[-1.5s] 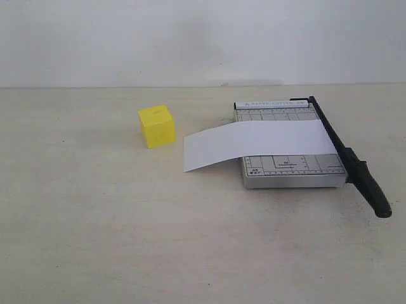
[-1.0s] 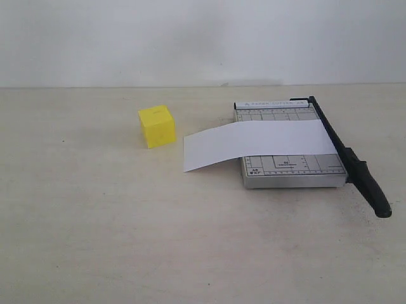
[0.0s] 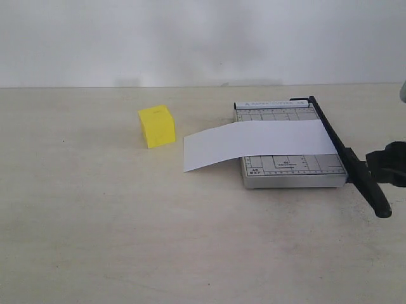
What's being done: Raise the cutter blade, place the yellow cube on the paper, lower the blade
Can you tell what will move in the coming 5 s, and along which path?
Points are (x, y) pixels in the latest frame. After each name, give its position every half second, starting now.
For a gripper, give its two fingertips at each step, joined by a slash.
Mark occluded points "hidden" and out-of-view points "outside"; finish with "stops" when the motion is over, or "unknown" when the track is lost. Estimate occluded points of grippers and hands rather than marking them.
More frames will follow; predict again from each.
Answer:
black cutter blade arm with handle: (353, 163) (353, 162) (354, 161) (360, 136) (365, 112) (368, 97) stops
robot's left gripper: outside outside outside outside outside outside outside outside outside (106, 87)/(109, 88) (262, 88)/(265, 89)
robot's right gripper: (390, 157)/outside (378, 188)/outside (379, 183)/(393, 185) (394, 137)/outside outside outside outside outside outside outside outside

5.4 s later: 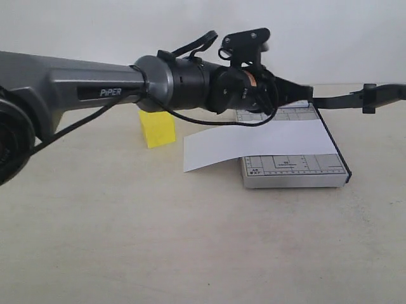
yellow cube: (157, 126) (157, 126) (157, 126) (157, 126) (157, 126) (157, 126) (157, 126) (157, 126) (157, 126) (158, 124) (182, 89)
white paper strip: (258, 141) (258, 141) (269, 142) (284, 140) (289, 137) stops
robot's left gripper: (281, 97)/(283, 97) (276, 123)/(278, 124) (285, 140)/(287, 140) (301, 135)/(304, 136) (315, 80)/(318, 80) (226, 66)/(229, 66) (143, 110)/(146, 110) (130, 111)/(181, 104) (141, 114)/(182, 109) (125, 123)/(163, 117) (126, 120)/(155, 118)

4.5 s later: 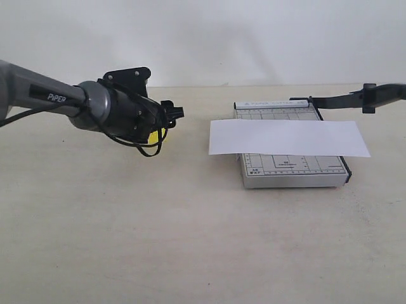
yellow cube: (157, 126) (181, 91) (205, 56) (228, 47) (249, 76) (270, 105) (276, 123) (277, 129) stops
robot's left gripper: (126, 123)/(165, 117) (125, 120)/(155, 118) (138, 90)/(168, 97) (235, 55)/(261, 66) (278, 97)/(298, 104) (280, 103)/(293, 123) (280, 108)/(292, 129) (279, 114)/(290, 135) (280, 101)/(296, 127) (246, 26)/(247, 26) (235, 28)/(236, 27)

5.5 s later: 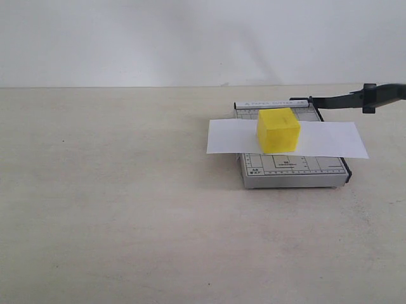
robot's right gripper: outside outside outside outside outside outside outside outside outside (394, 67)/outside (402, 76)/outside

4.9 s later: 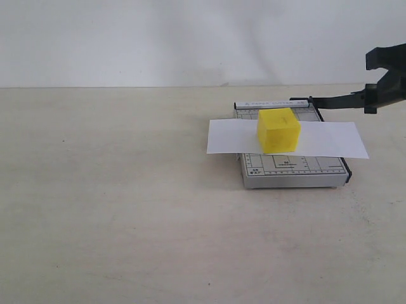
white paper strip: (287, 138) (287, 138) (284, 138) (278, 138) stops
black cutter blade arm with handle: (367, 98) (364, 115) (355, 153) (351, 163) stops
robot's right gripper: (402, 75)/outside (385, 105)/(401, 108) (367, 162)/(381, 163) (361, 181)/(375, 181) (352, 181)/(373, 182) (373, 158)/(398, 158) outside outside outside outside outside

